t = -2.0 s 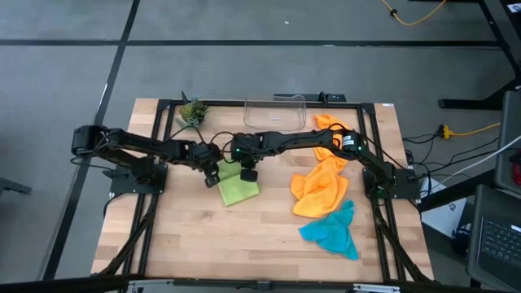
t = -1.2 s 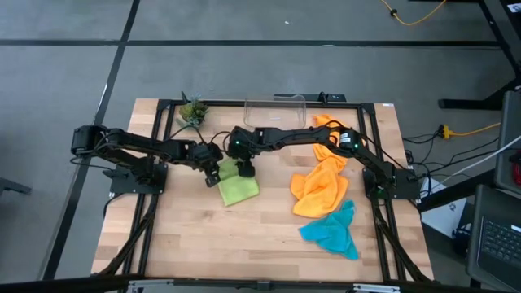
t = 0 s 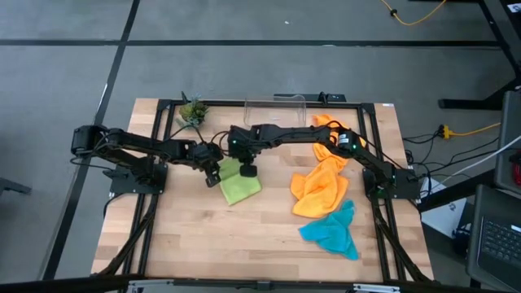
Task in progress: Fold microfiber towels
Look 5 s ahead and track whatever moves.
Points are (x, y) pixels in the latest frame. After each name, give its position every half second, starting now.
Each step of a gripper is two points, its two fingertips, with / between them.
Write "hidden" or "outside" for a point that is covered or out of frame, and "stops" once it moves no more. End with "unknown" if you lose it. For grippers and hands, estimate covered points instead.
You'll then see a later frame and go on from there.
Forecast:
green microfiber towel: (238, 180) (238, 180) (239, 179) (239, 178) (241, 180) (242, 181) (244, 185) (248, 192) stops
robot's left gripper: (219, 168)/(219, 168) (219, 168)/(219, 168) (219, 168)/(219, 168) (220, 168)/(220, 168) (221, 169)/(221, 169) (227, 174)/(227, 174) (230, 180)/(230, 180) (232, 191)/(232, 191) (233, 185)/(233, 189) (228, 173)/(230, 179) (231, 183)/(232, 189)
robot's right gripper: (240, 161)/(240, 160) (235, 164)/(235, 153) (237, 163)/(237, 154) (238, 160)/(238, 159) (239, 159)/(239, 159) (243, 163)/(243, 162) (247, 169)/(247, 169) (252, 177)/(252, 177) (252, 176)/(251, 171) (266, 171)/(265, 161) (285, 170)/(286, 160)

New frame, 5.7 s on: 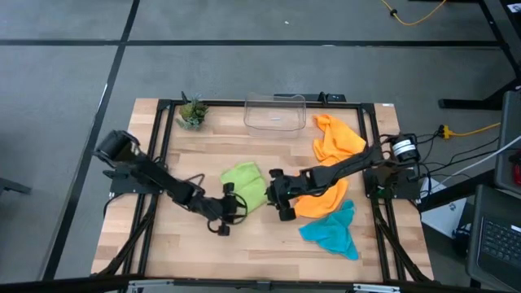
green microfiber towel: (246, 188) (246, 188) (246, 188) (246, 188) (247, 188) (248, 189) (249, 191) (247, 205) stops
robot's left gripper: (247, 210)/(247, 217) (251, 208)/(250, 220) (247, 206)/(247, 218) (243, 209)/(243, 220) (242, 206)/(243, 216) (241, 208)/(242, 214) (240, 212)/(240, 212) (239, 225)/(239, 225) (239, 223)/(239, 223) (237, 213)/(237, 213) (236, 205)/(236, 206)
robot's right gripper: (267, 205)/(265, 195) (266, 207)/(263, 197) (267, 207)/(263, 194) (268, 208)/(264, 195) (268, 208)/(265, 195) (267, 200)/(267, 199) (267, 203)/(267, 203) (265, 217)/(265, 217) (264, 216)/(264, 216) (261, 204)/(261, 204) (259, 196)/(259, 195)

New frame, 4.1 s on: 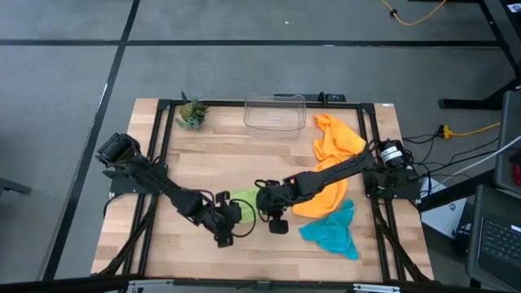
green microfiber towel: (247, 205) (246, 203) (246, 201) (244, 198) (241, 196) (239, 195) stops
robot's left gripper: (239, 222)/(239, 222) (238, 212)/(238, 212) (236, 203)/(236, 205) (234, 198)/(236, 203) (224, 187)/(226, 193) (209, 173)/(211, 179) stops
robot's right gripper: (264, 214)/(264, 213) (261, 203)/(261, 202) (259, 196)/(259, 194) (254, 191)/(254, 181) (250, 180)/(252, 170) (235, 186)/(238, 176) (229, 195)/(231, 185) (221, 186)/(225, 175) (221, 199)/(224, 189) (214, 189)/(217, 178) (233, 195)/(236, 185)

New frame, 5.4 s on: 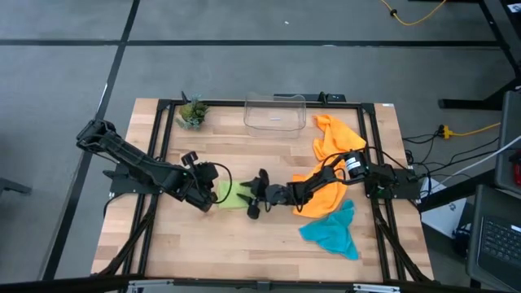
green microfiber towel: (236, 195) (236, 196) (234, 196) (235, 196) (236, 196) (238, 195) (238, 195) (241, 197) (240, 195) (240, 193) (234, 180)
robot's left gripper: (211, 170)/(214, 176) (210, 187)/(212, 192) (219, 198)/(221, 204) (226, 198)/(228, 203) (229, 200)/(231, 205) (232, 200)/(234, 204) (221, 193)/(223, 197) (219, 186)/(221, 191) stops
robot's right gripper: (236, 194)/(240, 184) (224, 194)/(227, 183) (230, 190)/(233, 180) (231, 188)/(235, 178) (231, 188)/(235, 178) (232, 188)/(236, 178) (229, 186)/(233, 176) (229, 197)/(232, 187) (224, 193)/(227, 182) (232, 202)/(235, 192) (226, 179)/(230, 170)

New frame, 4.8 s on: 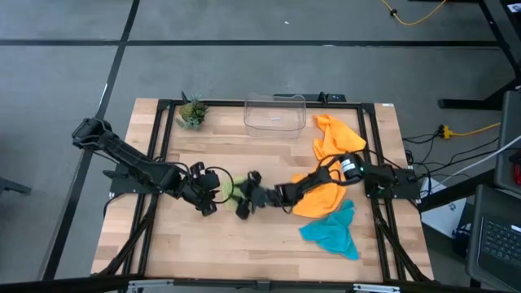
green microfiber towel: (239, 191) (227, 162) (227, 160) stops
orange microfiber towel: (319, 191) (319, 191) (319, 191) (319, 191) (319, 191) (317, 192) (305, 199) (277, 217) (263, 223) (259, 221) (256, 221)
robot's right gripper: (231, 193)/(235, 184) (216, 165)/(220, 156) (235, 161)/(239, 151) (301, 175)/(305, 163) (322, 186)/(328, 178) (325, 188)/(333, 181) (285, 217)/(288, 209) (267, 223)/(267, 213) (270, 216)/(272, 207) (258, 213)/(260, 203) (250, 212)/(253, 202)

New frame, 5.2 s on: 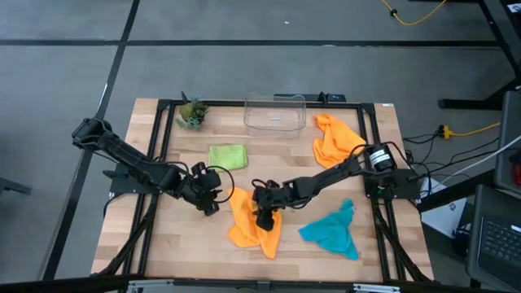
orange microfiber towel: (255, 221) (249, 214) (244, 206) (245, 202) (247, 200) (248, 199) (248, 199) (248, 199) (248, 200) (249, 204) (250, 208)
robot's left gripper: (220, 186)/(222, 190) (220, 186)/(222, 190) (220, 185)/(222, 190) (220, 185)/(221, 190) (219, 186)/(221, 191) (219, 187)/(221, 191) (219, 187)/(221, 191) (220, 186)/(222, 191) (222, 187)/(224, 192) (235, 197)/(235, 202) (242, 194)/(242, 200)
robot's right gripper: (254, 214)/(256, 205) (253, 204)/(254, 202) (244, 194)/(244, 194) (256, 188)/(256, 185) (264, 198)/(265, 188) (264, 214)/(263, 204) (256, 236)/(255, 227) (256, 232)/(256, 223) (259, 225)/(259, 225) (255, 206)/(255, 206) (250, 197)/(250, 197)

